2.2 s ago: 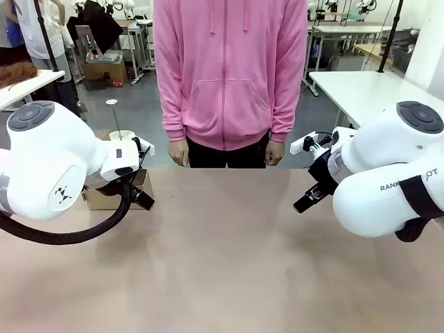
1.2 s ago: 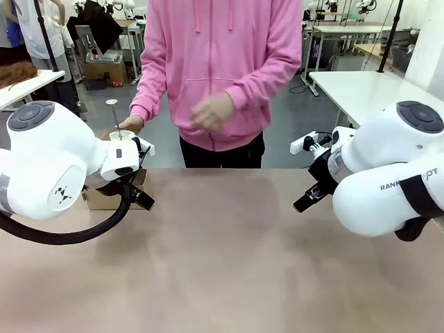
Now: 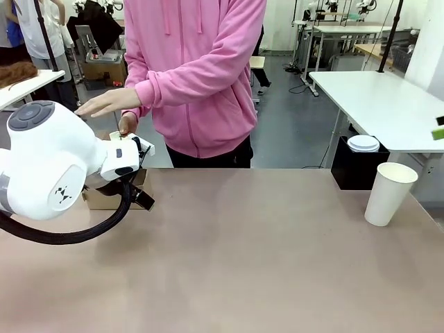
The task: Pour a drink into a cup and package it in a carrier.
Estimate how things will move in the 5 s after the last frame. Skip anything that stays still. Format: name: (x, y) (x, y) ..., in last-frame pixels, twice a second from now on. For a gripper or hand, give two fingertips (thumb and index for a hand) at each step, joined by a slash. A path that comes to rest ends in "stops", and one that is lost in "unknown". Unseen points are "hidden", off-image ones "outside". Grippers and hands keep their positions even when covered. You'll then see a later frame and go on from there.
glass French press: (129, 157) (129, 157) (129, 157) (129, 157) (129, 157) (129, 157) (129, 157) (155, 134) (166, 115) (155, 113) (160, 113)
hand on the right: (92, 108)/(75, 113) (95, 105)/(78, 115) (99, 100)/(81, 118) (99, 102)/(84, 121) (101, 107)/(88, 126) (103, 113)/(95, 130) (111, 116)/(104, 130) (146, 97)/(136, 106) (165, 79)/(153, 83) (155, 73)/(143, 78) (156, 72)/(145, 77)
robot's right gripper: (440, 125)/(435, 137) (434, 145)/(429, 155) outside/(440, 156) outside (429, 187)/(431, 202) (415, 188)/(418, 203) (407, 184)/(406, 197) (399, 184)/(396, 197) (383, 188)/(379, 200) (379, 187)/(375, 197) (379, 187)/(374, 196)

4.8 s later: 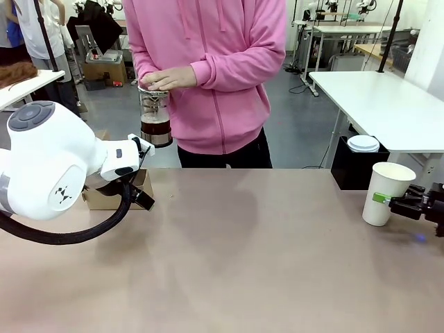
glass French press: (155, 116) (166, 108) (189, 99) (207, 102) (221, 108) (235, 112) (244, 114) (245, 112) (246, 109) (250, 107) (246, 113)
white paper cup: (385, 193) (385, 181) (333, 152) (290, 147) (273, 147) stops
hand on the left: outside outside (186, 68)/(182, 81) (197, 72)/(194, 87) (211, 80)/(208, 94) (228, 85)/(225, 97) (244, 88)/(241, 96) (254, 85)/(250, 95) (259, 82)/(255, 93) (266, 81)/(262, 91) (256, 85)/(251, 95)
hand on the right: (152, 75)/(141, 80) (163, 68)/(151, 71) (195, 59)/(181, 60) (207, 60)/(204, 65) (216, 67)/(222, 73) (234, 72)/(245, 78) (252, 79)/(267, 90) (258, 82)/(275, 98) (261, 83)/(278, 100) (266, 85)/(282, 102) (257, 83)/(275, 98)
robot's right gripper: (379, 187)/(374, 196) (379, 179)/(375, 189) (327, 143)/(321, 151) (274, 141)/(265, 147) (270, 143)/(260, 149) stops

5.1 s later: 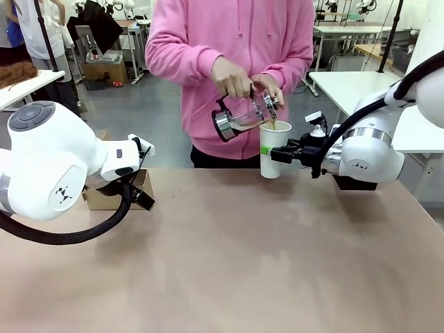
glass French press: (245, 114) (227, 123) (171, 142) (130, 155) stops
hand on the left: (253, 86)/(248, 96) (219, 95)/(216, 109) (168, 117)/(170, 126) (134, 132)/(139, 137) (147, 144)/(149, 149) (185, 162)/(182, 166) (216, 154)/(216, 160) (239, 147)/(242, 158) (250, 141)/(256, 164) (261, 135)/(270, 169) (230, 148)/(236, 167)
hand on the right: (254, 83)/(273, 97) (223, 82)/(229, 92) (168, 104)/(164, 112) (150, 119)/(143, 126) (178, 114)/(178, 123) outside outside outside outside (259, 120)/(267, 134) (276, 129)/(281, 139)

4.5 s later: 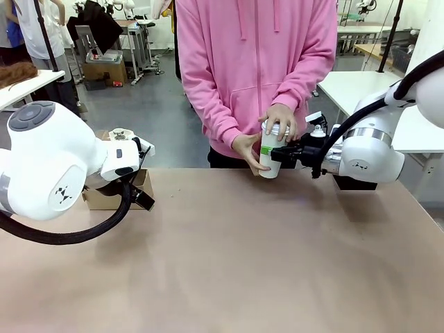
glass French press: (128, 155) (128, 155) (128, 155) (128, 155) (131, 151) (178, 133) (227, 112) (276, 92) (325, 72) hidden hidden
white paper cup: (273, 149) (273, 150) (273, 151) (273, 151) (275, 138) (287, 80) (289, 76) (291, 72) (293, 69) stops
white plastic lid: (277, 127) (277, 128) (277, 128) (277, 128) (278, 114) (291, 46) (293, 42) (296, 37) (299, 32) stops
hand on the left: (261, 135)/(270, 169) (230, 148)/(236, 167) (191, 154)/(195, 160) (122, 128)/(129, 135) (130, 125)/(137, 134) (175, 103)/(174, 116) outside outside outside outside outside
hand on the right: (259, 120)/(267, 134) (276, 129)/(281, 139) (289, 136)/(293, 142) outside (279, 160)/(281, 164) (276, 152)/(277, 157) outside outside outside outside outside
robot's left gripper: (152, 208)/(129, 193) (152, 208)/(129, 193) (152, 208)/(129, 193) (152, 208)/(129, 193) (152, 208)/(129, 193) (152, 208)/(129, 193) (152, 208)/(129, 193) (152, 208)/(129, 193) (152, 208)/(129, 193) (148, 186)/(123, 172) (130, 134)/(98, 126)
robot's right gripper: (271, 144)/(261, 150) (271, 146)/(261, 151) (270, 146)/(260, 151) (270, 146)/(260, 151) (271, 132)/(261, 137) (282, 73)/(272, 78) (289, 64)/(278, 69) stops

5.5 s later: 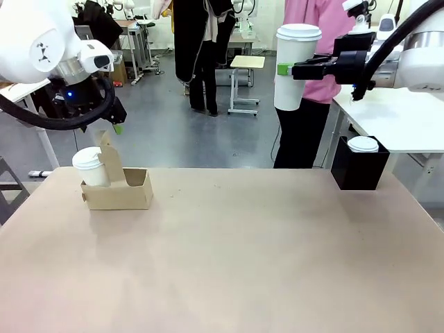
white paper cup: (293, 69) (293, 69) (293, 69) (293, 69) (293, 69) (293, 69) (293, 69) (293, 69) (293, 69) (293, 71) (291, 81)
white plastic lid: (299, 32) (299, 32) (299, 32) (299, 32) (299, 32) (299, 32) (299, 32) (299, 32) (299, 32) (298, 34) (296, 46)
cardboard cup carrier: (117, 180) (117, 180) (117, 180) (119, 178) (121, 175) (131, 177) (168, 197) (205, 217) (219, 225) stops
white lidded paper cup: (95, 175) (95, 175) (95, 175) (97, 172) (99, 169) (108, 170) (146, 189) (184, 208) (199, 215) stops
hand on the right: outside outside outside outside outside (314, 94)/(319, 96) outside outside (267, 95)/(271, 99) outside outside
robot's left gripper: (121, 132)/(88, 129) (116, 139)/(96, 138) (112, 142)/(98, 141) (110, 144)/(110, 144) (111, 144)/(111, 144) (123, 130)/(123, 130) (186, 145)/(185, 145) (221, 177)/(220, 177) (229, 188)/(228, 187) (237, 185)/(222, 183) (241, 166)/(216, 165)
robot's right gripper: (289, 64)/(277, 68) (289, 64)/(277, 68) (289, 64)/(277, 69) (289, 64)/(278, 68) (289, 64)/(278, 68) (289, 64)/(278, 68) (289, 64)/(278, 68) (289, 64)/(278, 68) (289, 64)/(278, 68) (289, 64)/(278, 68) (284, 78)/(276, 83)

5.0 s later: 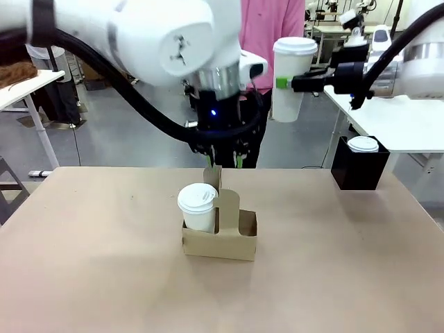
white paper cup: (291, 81) (286, 129) (283, 146) (270, 153) (248, 170) (240, 188) (242, 198) (243, 209) (244, 215) stops
white plastic lid: (296, 46) (289, 96) (287, 116) (273, 123) (250, 141) (242, 160) (244, 173) (245, 187) (246, 196) stops
hand on the left: outside (210, 121)/(206, 125) (201, 137)/(196, 140) (199, 145)/(195, 148) (199, 154)/(194, 157) (190, 165)/(185, 168) (192, 165)/(187, 169) (193, 166)/(188, 170) (195, 166)/(190, 170) (200, 166)/(195, 169) (202, 165)/(197, 168)
hand on the right: outside outside outside outside (276, 145)/(278, 150) (268, 152)/(271, 157) (271, 156)/(274, 161) (275, 161)/(278, 165) (279, 164)/(283, 168) (284, 165)/(288, 168) (287, 166)/(292, 169)
robot's left gripper: (241, 166)/(216, 165) (197, 143)/(165, 142) (172, 151)/(149, 145) (156, 156)/(139, 150) (120, 160)/(115, 151) (100, 179)/(102, 165) (95, 182)/(98, 169) stops
robot's right gripper: (284, 78)/(276, 83) (274, 124)/(277, 133) (272, 140)/(275, 151) (257, 143)/(262, 155) (228, 167)/(235, 181) (226, 181)/(234, 194) (228, 195)/(237, 210) (229, 211)/(240, 226) (231, 211)/(245, 230) (256, 191)/(269, 211) (333, 178)/(334, 193)

